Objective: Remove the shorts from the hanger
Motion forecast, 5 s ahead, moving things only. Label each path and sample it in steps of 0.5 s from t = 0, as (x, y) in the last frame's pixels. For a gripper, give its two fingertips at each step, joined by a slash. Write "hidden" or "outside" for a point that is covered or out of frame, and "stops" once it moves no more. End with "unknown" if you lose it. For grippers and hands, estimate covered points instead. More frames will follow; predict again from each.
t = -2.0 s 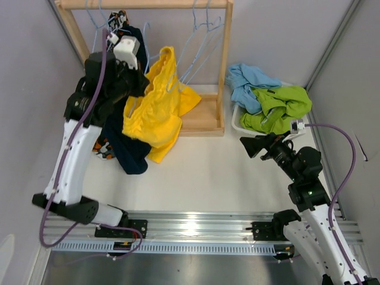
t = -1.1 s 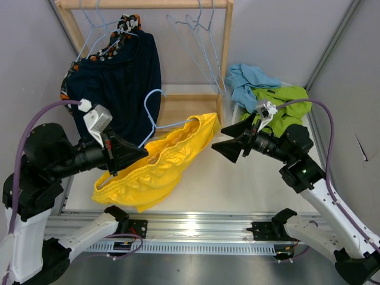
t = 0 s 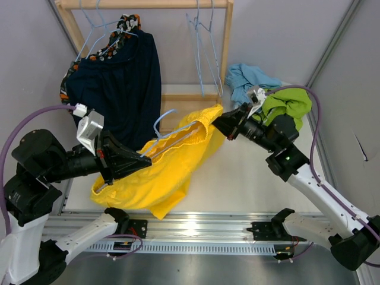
yellow shorts: (159, 165) (196, 147) (212, 136) (195, 164) (216, 157) (260, 82) (257, 107) (263, 105) stops
light blue wire hanger: (159, 148) (167, 140) (169, 122) (159, 122) (149, 104) (109, 101) (136, 90) (156, 64) (175, 52) (170, 50) (171, 49)
robot's left gripper: (152, 161)/(152, 161) (158, 160)/(158, 160) (158, 155)/(158, 155) (154, 151)/(154, 151) (159, 129)/(159, 129) (120, 132)/(120, 132) (142, 104)/(142, 104) (167, 53)/(167, 53) (182, 49)/(182, 49) (165, 51)/(181, 52) (89, 50)/(117, 51)
robot's right gripper: (210, 116)/(210, 116) (243, 94)/(244, 94) (267, 70)/(267, 70) (235, 115)/(235, 115) (233, 108)/(233, 107) (307, 4)/(308, 4) (263, 97)/(279, 106) (255, 113)/(272, 119) (252, 124)/(269, 129) (246, 128)/(262, 132) (241, 132)/(258, 135)

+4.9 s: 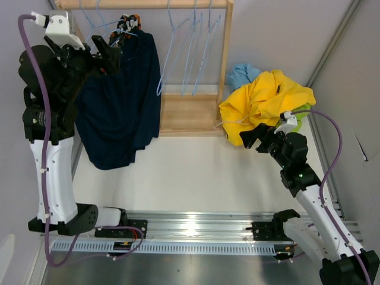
navy shorts: (117, 100) (117, 100) (117, 100) (122, 98) (127, 97) (128, 93) (128, 130) (145, 169) (166, 166) (164, 166) (206, 142)
light blue wire hanger: (108, 40) (108, 40) (108, 40) (111, 39) (111, 40) (116, 40) (116, 83) (146, 137) (152, 141) (152, 137) (149, 97)
robot's left gripper: (93, 47)/(121, 48) (81, 54)/(104, 51) (87, 52)/(109, 49) (103, 51)/(106, 51) (115, 43)/(115, 43) (119, 37)/(119, 37) (113, 93)/(113, 93) (144, 150)/(144, 150) (140, 150)/(140, 150) (142, 152)/(142, 152) (147, 143)/(147, 143)
robot's right gripper: (241, 133)/(258, 135) (240, 133)/(258, 134) (239, 136)/(256, 138) (238, 137)/(255, 138) (238, 137)/(255, 139) (239, 137)/(256, 138) (239, 136)/(256, 135) (227, 139)/(238, 125) (207, 140)/(219, 125) (207, 126)/(207, 126) (263, 89)/(263, 89)

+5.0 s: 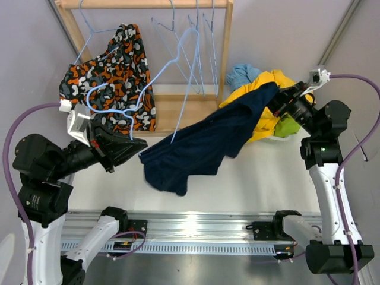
navy shorts: (208, 138) (187, 181) (233, 109) (244, 99) (252, 94) stops
orange camouflage shorts: (110, 93) (110, 93) (110, 93) (110, 93) (110, 93) (110, 93) (110, 93) (110, 93) (110, 93) (112, 92) (121, 91)
light blue wire hanger: (151, 98) (130, 92) (109, 108) (127, 87) (143, 57) (160, 45) (167, 48) (157, 49) (164, 49) (164, 49) (160, 49)
light blue wire hanger: (96, 43) (96, 43) (96, 43) (96, 43) (96, 43) (96, 43) (96, 43) (96, 43) (96, 43) (94, 42) (106, 37)
robot's left gripper: (147, 143)/(147, 143) (137, 131)/(137, 131) (116, 127)/(116, 127) (129, 126)/(129, 126) (146, 68)/(146, 68) (166, 48)/(166, 48) (169, 53)/(176, 54) (77, 42)/(106, 39) (67, 50)/(90, 44) (89, 50)/(93, 49) (113, 37)/(113, 37)
robot's right gripper: (260, 90)/(260, 90) (207, 135)/(208, 135) (250, 56)/(251, 56) (267, 37)/(275, 38) (252, 112)/(269, 118) (241, 126)/(258, 129) (241, 128)/(258, 131) (235, 133)/(253, 134) (234, 137)/(252, 136) (232, 143)/(250, 143) (233, 142)/(251, 142)

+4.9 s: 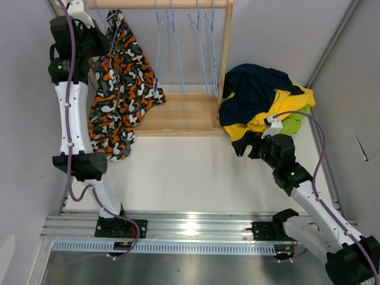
orange camouflage shorts: (121, 88) (122, 107) (137, 146) (153, 166) (172, 166) (190, 160) (192, 173) (233, 137) (292, 95) (283, 117) (279, 123)
light blue wire hanger: (107, 34) (105, 52) (139, 109) (155, 139) (154, 139) (161, 121) (147, 91) (130, 88) (126, 106) (125, 60) (139, 42)
robot's left gripper: (109, 40)/(109, 40) (104, 61)/(104, 61) (147, 141)/(147, 141) (148, 146)/(148, 146) (149, 147)/(149, 147) (151, 143)/(151, 143) (140, 100)/(140, 100) (128, 109)/(128, 109) (128, 111)/(128, 111) (127, 57)/(127, 57) (141, 40)/(141, 40)
robot's right gripper: (233, 143)/(251, 142) (233, 141)/(251, 140) (228, 138)/(241, 128) (219, 139)/(231, 125) (210, 127)/(210, 127) (262, 95)/(262, 95) (209, 153)/(209, 153) (264, 53)/(264, 53) (284, 29)/(285, 29) (243, 118)/(259, 122) (225, 136)/(241, 136)

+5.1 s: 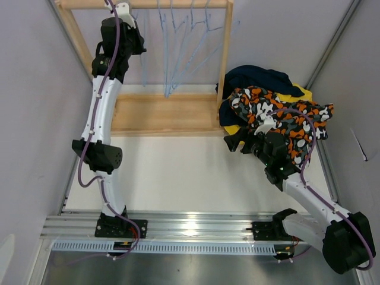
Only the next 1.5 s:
light blue wire hanger: (177, 49) (169, 49) (172, 49) (177, 49)
light blue wire hanger: (141, 40) (136, 47) stops
robot's left gripper: (142, 40)/(142, 40) (140, 55)/(143, 54) (129, 83)/(152, 84) (93, 139)/(115, 149)
robot's right gripper: (225, 137)/(241, 137) (228, 138)/(244, 137) (237, 130)/(256, 128) (277, 117)/(299, 112)

